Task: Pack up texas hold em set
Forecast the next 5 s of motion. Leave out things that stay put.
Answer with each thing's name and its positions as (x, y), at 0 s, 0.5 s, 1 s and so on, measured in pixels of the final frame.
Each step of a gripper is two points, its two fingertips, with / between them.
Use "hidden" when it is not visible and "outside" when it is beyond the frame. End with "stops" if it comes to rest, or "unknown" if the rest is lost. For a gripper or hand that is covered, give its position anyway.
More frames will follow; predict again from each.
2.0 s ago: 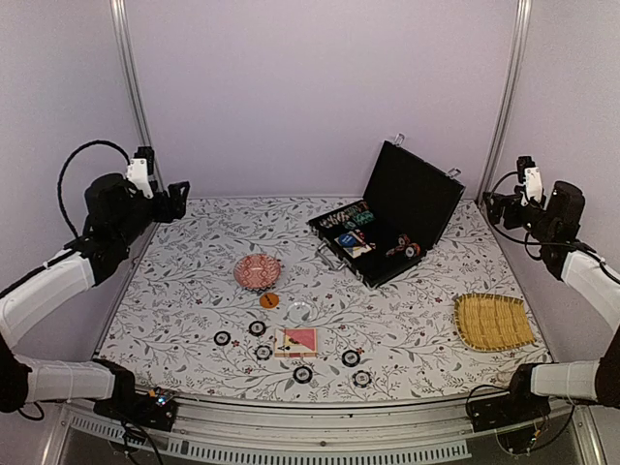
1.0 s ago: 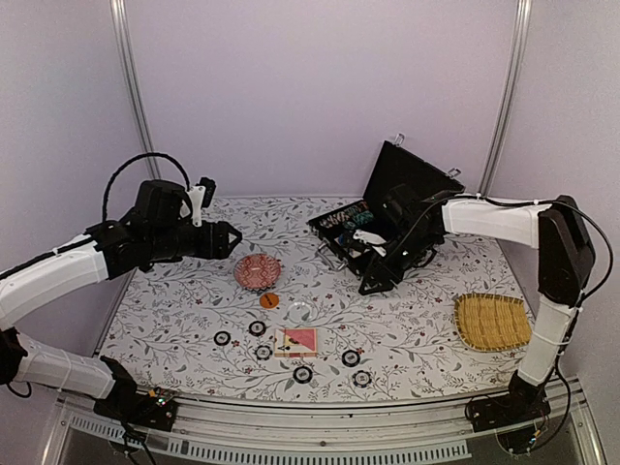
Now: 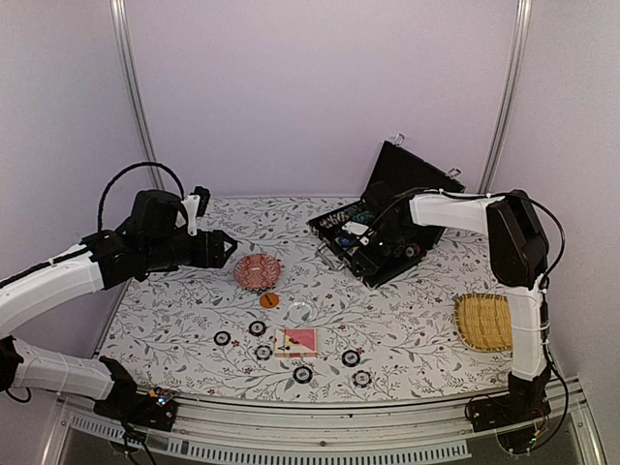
black poker case: (389, 216) (389, 216) (379, 222) (376, 233) (382, 242) (394, 251) stops
red card deck: (295, 342) (295, 342) (295, 342) (295, 342) (295, 342) (295, 342) (295, 342) (295, 342) (295, 342) (296, 342) (309, 331)
dark red poker chip: (410, 252) (410, 252) hidden hidden hidden hidden (423, 284) stops
left gripper: (237, 246)/(234, 241) (238, 246)/(235, 241) (241, 248)/(238, 243) (243, 250)/(240, 245) (244, 253)/(241, 248) (244, 257)/(241, 252) (269, 272)/(271, 264) (273, 353)/(292, 347) (283, 353)/(306, 346) (287, 355)/(306, 341) (303, 343)/(317, 323)
right gripper: (356, 275)/(354, 266) (356, 274)/(354, 267) (369, 288)/(367, 281) (388, 302)/(385, 295) (407, 313)/(404, 306) (428, 320)/(425, 314) (409, 278)/(407, 268) (438, 296)/(442, 280) (436, 289)/(442, 272) stops

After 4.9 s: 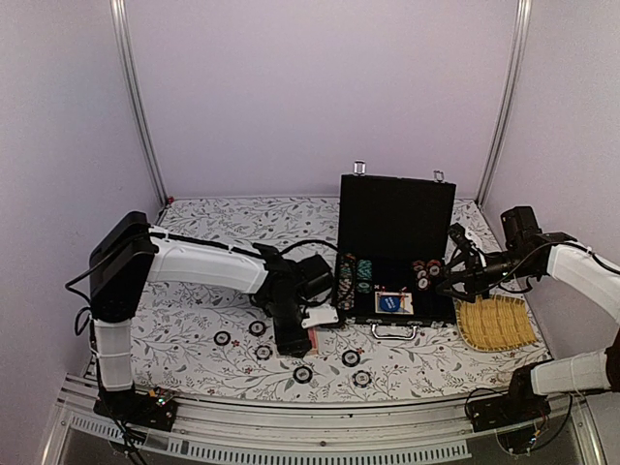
red card deck: (296, 342) (345, 299) (371, 276) hidden hidden hidden hidden (392, 273) stops
left gripper: (291, 355)/(305, 333) (339, 313)/(351, 292) (375, 287)/(384, 269) (389, 283)/(396, 265) (389, 285)/(395, 267) (391, 279)/(397, 262) (393, 272)/(399, 256) (366, 266)/(373, 252) (291, 269)/(299, 259) (262, 270)/(270, 259) (258, 270)/(265, 259)
right gripper: (436, 291)/(442, 274) (436, 286)/(442, 271) (443, 277)/(446, 267) (450, 269)/(451, 264) (450, 269)/(451, 264) (449, 269)/(450, 264) (449, 269)/(450, 264) (434, 262)/(435, 256) (392, 249)/(392, 241) (381, 257)/(379, 250) (388, 265)/(386, 260)

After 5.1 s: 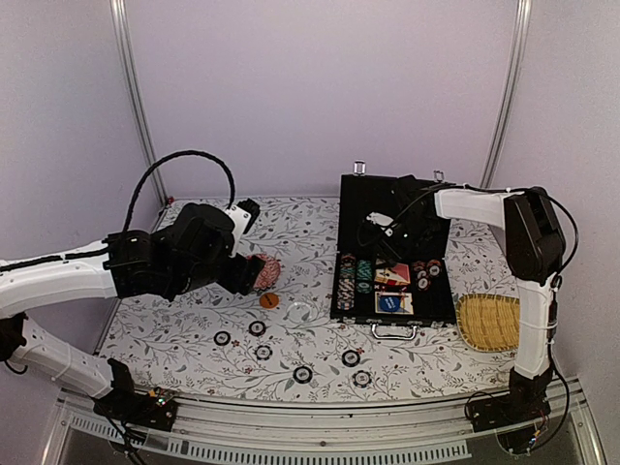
left gripper: (258, 270)/(265, 260) (260, 274)/(267, 263) (262, 275)/(269, 264) (265, 276)/(272, 264) (289, 298)/(301, 285) (304, 316)/(321, 298) (302, 318)/(318, 300) (308, 325)/(324, 305) (308, 324)/(324, 304) (306, 322)/(321, 303) (335, 287)/(348, 270)
right gripper: (390, 266)/(387, 262) (392, 268)/(389, 263) (393, 263)/(390, 258) (395, 247)/(393, 241) (411, 297)/(411, 286) (434, 289)/(439, 277) (432, 284)/(438, 272) stops

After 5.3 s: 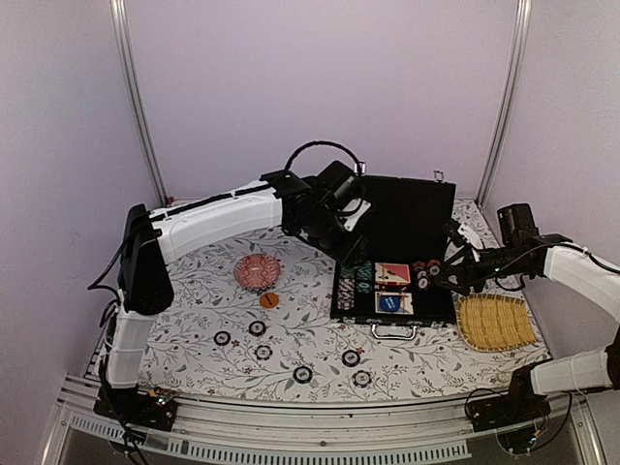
left gripper: (354, 264)/(366, 247) (386, 276)/(398, 257) (395, 282)/(407, 263) (394, 283)/(406, 265) (391, 285)/(406, 264) (380, 231)/(390, 218) (321, 258)/(329, 247) (312, 252)/(319, 242) (313, 254)/(320, 244) (315, 257)/(321, 247) (316, 262)/(323, 252)
right gripper: (432, 282)/(439, 270) (434, 280)/(440, 269) (436, 280)/(441, 268) (436, 280)/(442, 268) (436, 280)/(442, 268) (445, 270)/(444, 257) (430, 283)/(429, 273) (422, 288)/(418, 279) (423, 286)/(418, 278) (422, 283)/(416, 276) (420, 282)/(414, 275)

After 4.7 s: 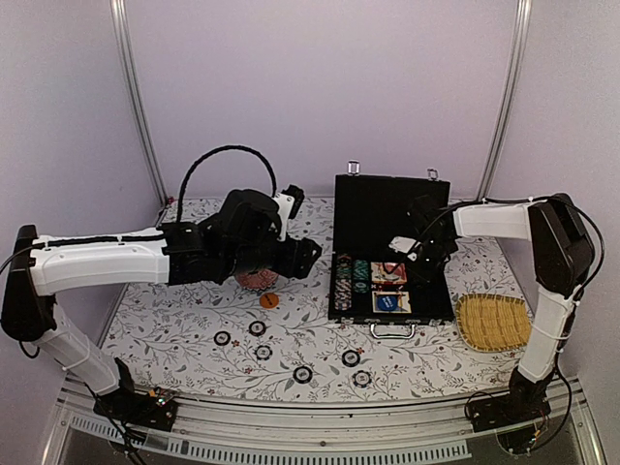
left gripper: (316, 259)/(322, 248) (317, 264)/(324, 255) (320, 264)/(326, 254) (321, 264)/(328, 254) (324, 265)/(331, 255) (319, 271)/(326, 261) (302, 290)/(311, 276) (280, 314)/(292, 295) (273, 317)/(285, 296) (278, 313)/(287, 291) (281, 310)/(287, 288)
right gripper: (420, 282)/(415, 275) (419, 282)/(414, 275) (419, 280)/(413, 274) (422, 279)/(415, 274) (422, 278)/(415, 273) (428, 266)/(420, 261) (433, 268)/(428, 262) (427, 282)/(428, 274) (423, 285)/(426, 276) stops

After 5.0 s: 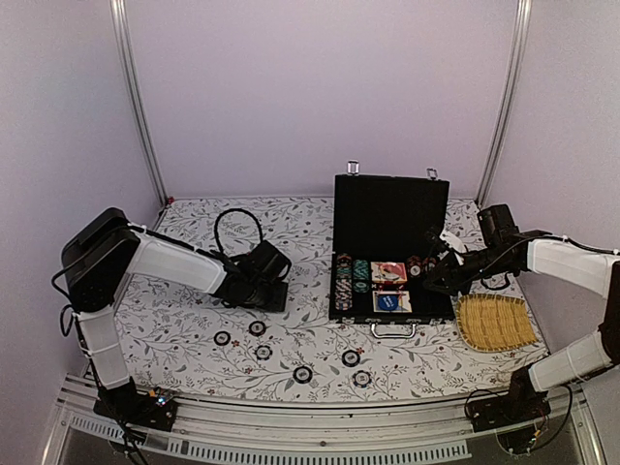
orange blind button: hidden hidden (312, 330) (312, 330) (312, 330) (312, 330) (312, 330) (312, 330) (312, 330) (310, 322) (332, 296)
left gripper: (281, 310)/(287, 288) (304, 331)/(312, 312) (311, 335)/(321, 317) (259, 289)/(266, 278) (245, 282)/(249, 274) (236, 280)/(239, 273) (237, 280)/(240, 273) (239, 280)/(242, 273) (240, 280)/(243, 273) stops
right gripper: (422, 286)/(425, 277) (421, 287)/(424, 278) (419, 285)/(421, 276) (360, 296)/(357, 287) (337, 318)/(334, 305) (318, 338)/(317, 323) (316, 340)/(315, 323) (315, 341)/(314, 323) (313, 340)/(313, 322) (314, 331)/(312, 314) (337, 307)/(335, 289)

